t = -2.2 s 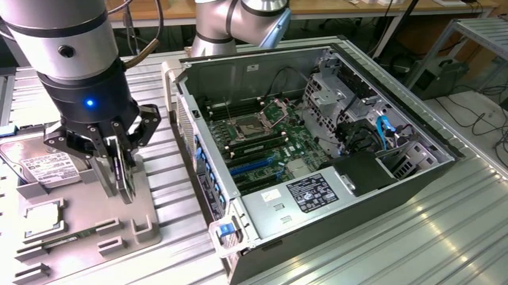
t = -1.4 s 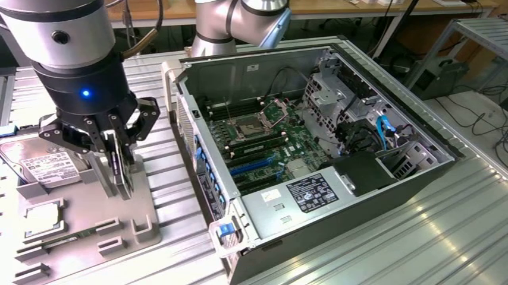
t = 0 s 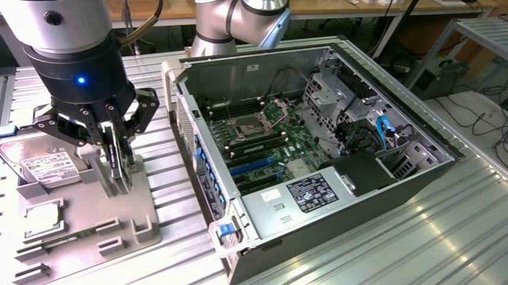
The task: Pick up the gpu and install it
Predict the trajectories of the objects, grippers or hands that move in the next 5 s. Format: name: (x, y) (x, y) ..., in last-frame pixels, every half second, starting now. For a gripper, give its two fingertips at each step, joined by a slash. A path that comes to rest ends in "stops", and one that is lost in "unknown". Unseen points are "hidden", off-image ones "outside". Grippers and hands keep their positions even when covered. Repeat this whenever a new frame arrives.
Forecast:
graphics card: (119, 164) (119, 163) (117, 158) (116, 154) (115, 151) (114, 147) (113, 143) (112, 139) (110, 135) (109, 130) (107, 125)
gripper: (127, 152)/(113, 156) (126, 150)/(113, 154) (125, 146)/(111, 149) (124, 144)/(110, 147) (123, 141)/(109, 145) (123, 139)/(108, 143) (122, 136)/(107, 139) (121, 133)/(106, 137) (120, 130)/(104, 133) (118, 126)/(103, 130) (117, 122)/(101, 125)

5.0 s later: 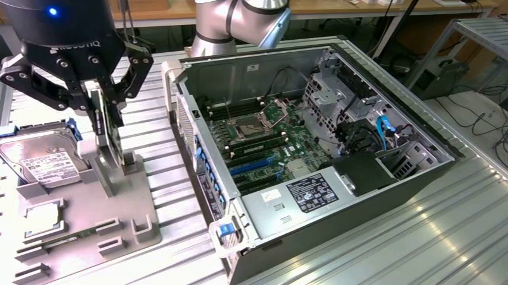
graphics card: (107, 125) (106, 121) (104, 118) (104, 117) (106, 117) (111, 116) (119, 114) (126, 113) (133, 111) (139, 111) (145, 110)
gripper: (117, 122)/(101, 125) (116, 118)/(99, 121) (114, 113)/(97, 116) (114, 113)/(97, 116) (114, 113)/(98, 116) (123, 112)/(107, 115) (129, 111)/(113, 114) (135, 111)/(119, 114) (141, 110)/(125, 113) (146, 110)/(131, 113) (152, 109)/(137, 112)

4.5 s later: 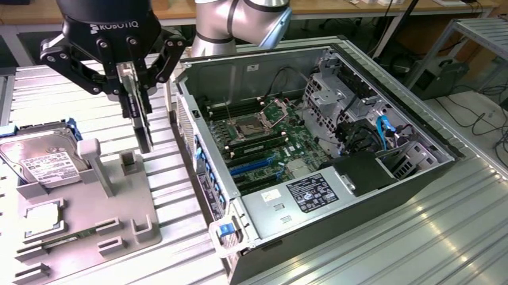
graphics card: (139, 111) (145, 110) (153, 109) (166, 107) (178, 106) (190, 104) (202, 103) (214, 102) (223, 100) (231, 99) (240, 97)
gripper: (146, 110)/(131, 113) (152, 109)/(137, 112) (163, 109)/(148, 112) (179, 108)/(165, 111) (188, 106)/(175, 109) (197, 105)/(184, 108) (205, 104)/(192, 107) (216, 103)/(203, 105) (223, 102)/(210, 104) (232, 101)/(220, 103) (238, 100)/(226, 102)

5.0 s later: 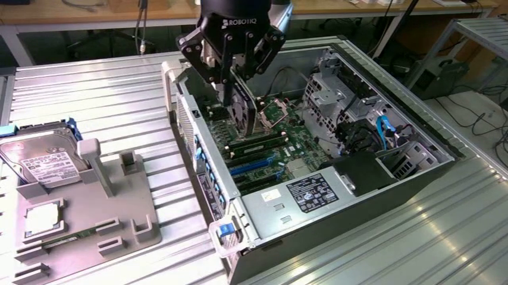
graphics card: (240, 97) (250, 95) (261, 93) (275, 91) (286, 88) (294, 86) (300, 85) (303, 84) (308, 84) stops
gripper: (238, 100)/(226, 102) (250, 99)/(238, 101) (259, 97)/(248, 100) (273, 95)/(262, 98) (286, 93)/(276, 95) (295, 92)/(285, 94) (302, 90)/(293, 93) (303, 88)/(294, 90) (312, 86)/(303, 88) stops

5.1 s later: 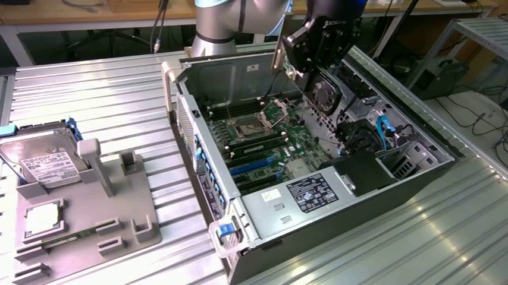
graphics card: (311, 82) (310, 81) (310, 80) (309, 79) (307, 78) (306, 76) (304, 75) (303, 75) stops

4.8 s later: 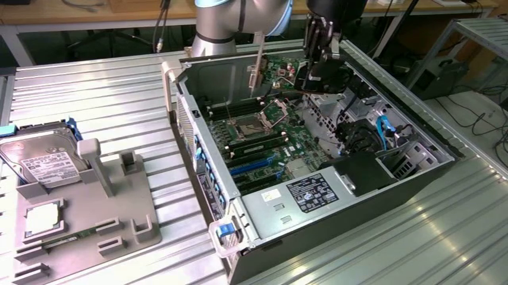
graphics card: (299, 75) (298, 76) (297, 77) (297, 77) (298, 78) (298, 79) (297, 82) (293, 86) (287, 89) (282, 93) (277, 98)
gripper: (306, 81)/(309, 88) (304, 81)/(309, 88) (303, 81)/(309, 87) (302, 81)/(309, 87) (301, 81)/(309, 87) (300, 82)/(308, 88) (299, 85)/(307, 91) (298, 90)/(305, 97) (293, 93)/(299, 100) (287, 97)/(292, 103) (281, 102)/(286, 109)

